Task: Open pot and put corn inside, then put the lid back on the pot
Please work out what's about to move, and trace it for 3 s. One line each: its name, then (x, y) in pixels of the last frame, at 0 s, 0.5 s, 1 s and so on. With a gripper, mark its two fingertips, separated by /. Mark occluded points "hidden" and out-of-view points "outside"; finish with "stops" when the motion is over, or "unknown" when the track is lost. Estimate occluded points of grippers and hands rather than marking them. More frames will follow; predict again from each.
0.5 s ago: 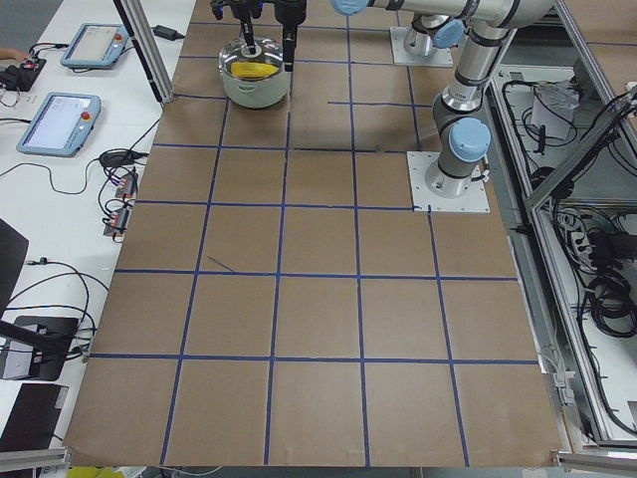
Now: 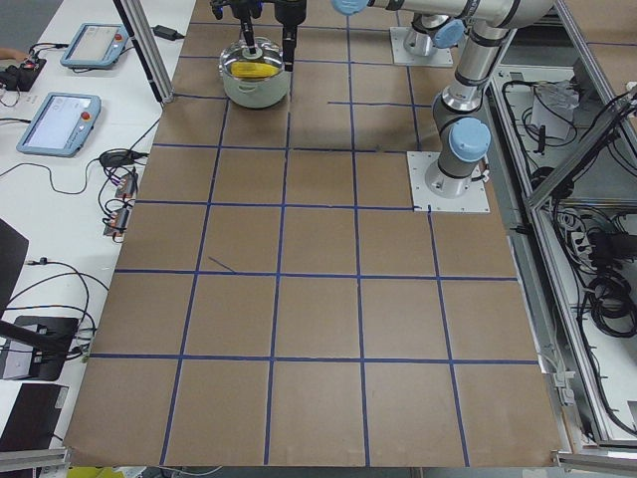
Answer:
robot's right gripper: (255, 56)/(253, 46) (255, 56)/(253, 45) (253, 54)/(251, 41) (255, 48)/(253, 33) (272, 17)/(271, 4) outside outside

